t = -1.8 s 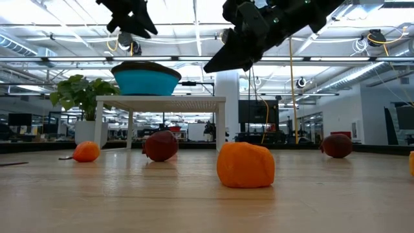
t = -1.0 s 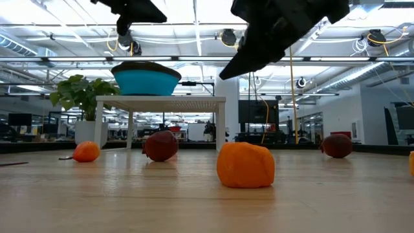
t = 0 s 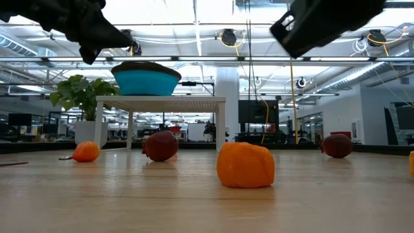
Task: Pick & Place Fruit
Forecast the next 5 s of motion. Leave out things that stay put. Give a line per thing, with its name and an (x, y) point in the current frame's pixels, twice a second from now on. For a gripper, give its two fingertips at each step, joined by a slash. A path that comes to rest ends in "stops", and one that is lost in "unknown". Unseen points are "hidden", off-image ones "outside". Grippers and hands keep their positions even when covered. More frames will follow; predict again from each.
robot's left gripper: (133, 44)/(133, 43) (129, 58)/(129, 58) stops
robot's right gripper: (289, 48)/(289, 48) (376, 10)/(376, 10) outside outside outside outside outside outside outside outside outside

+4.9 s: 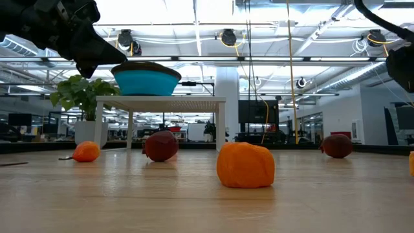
yellow fruit: hidden hidden hidden (365, 40) (299, 1) hidden (249, 1) (247, 1) hidden (232, 2) (226, 3)
robot's left gripper: (127, 59)/(127, 58) (127, 59)/(127, 58) (132, 47)/(132, 46) (136, 23)/(136, 21) (137, 21)/(136, 19) (137, 21)/(136, 19) (137, 17)/(137, 14) (137, 14)/(137, 12) outside outside outside
robot's right gripper: outside outside outside (353, 15)/(348, 56) outside outside (244, 0)/outside outside outside outside/(217, 3) outside/(215, 5)

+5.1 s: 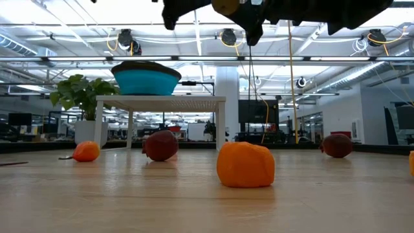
yellow fruit: (225, 3) (226, 5) (226, 5) (225, 6) (204, 5) (172, 8) (161, 19) (156, 33) (152, 50) hidden hidden
robot's left gripper: outside outside outside outside (208, 1)/outside (172, 14)/outside (161, 26)/(166, 13) (164, 16)/(168, 6) (155, 45)/(161, 43) (157, 64)/(161, 67) (160, 64)/(164, 68)
robot's right gripper: outside/(215, 6) outside/(215, 8) outside/(215, 8) (222, 5)/(218, 38) (229, 35)/(226, 59) (227, 45)/(226, 52) (227, 48)/(227, 48) stops

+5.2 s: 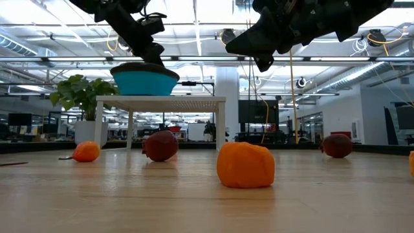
robot's left gripper: (159, 64)/(164, 67) (152, 64)/(156, 67) (153, 72)/(157, 74) (152, 72)/(157, 76) (153, 38)/(158, 35) (165, 24)/(165, 24) (170, 18)/(170, 17) (140, 32)/(140, 31) (115, 29)/(115, 29) (105, 22)/(105, 21) (103, 27)/(103, 25)
robot's right gripper: (226, 49)/(226, 49) (226, 49)/(226, 49) (226, 49)/(226, 50) (226, 50)/(226, 50) (224, 43)/(224, 43) (250, 53)/(249, 53) (292, 76)/(292, 77) (335, 102)/(335, 102) (345, 105)/(345, 106) (334, 105)/(340, 111) (324, 123)/(333, 132)

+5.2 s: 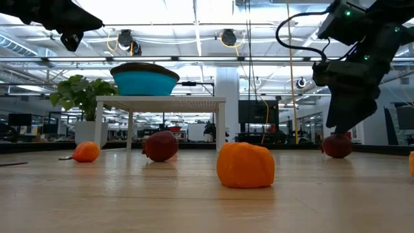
dark red pomegranate: (337, 146) (337, 146) (337, 146) (312, 122) hidden hidden hidden hidden hidden hidden (255, 8)
robot's left gripper: (103, 27)/(103, 25) (103, 27)/(103, 25) (103, 27)/(103, 25) (103, 27)/(103, 25) (103, 27)/(103, 25) (103, 27)/(103, 25) (103, 27)/(103, 25) (103, 27)/(103, 25) (103, 27)/(103, 26) (104, 26)/(103, 25) (126, 10)/(126, 8)
robot's right gripper: (328, 127)/(336, 135) (329, 139)/(337, 143) (332, 151)/(339, 153) (304, 116)/(309, 129) outside outside outside outside outside outside (251, 7)/(248, 26)

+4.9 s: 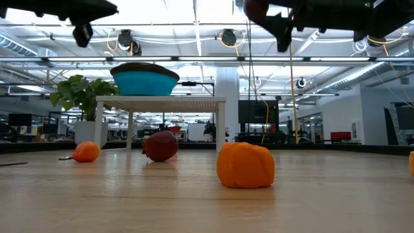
dark red pomegranate: (256, 8) (251, 10) (246, 13) (241, 11) (236, 7) (231, 3) (231, 3) (226, 1) (226, 1) (225, 3) (224, 6)
robot's left gripper: (118, 12)/(118, 10) (157, 3)/(157, 1) outside outside outside outside outside (239, 4)/outside (240, 3)/outside (240, 3)/outside (227, 17)/(226, 9)
robot's right gripper: outside/(248, 17) (255, 3)/(252, 27) (245, 5)/(242, 28) outside/(225, 12) outside/(222, 12) outside/(222, 12) outside/(222, 12) outside/(218, 7) outside/(218, 8) outside/(218, 13) outside/(217, 32)

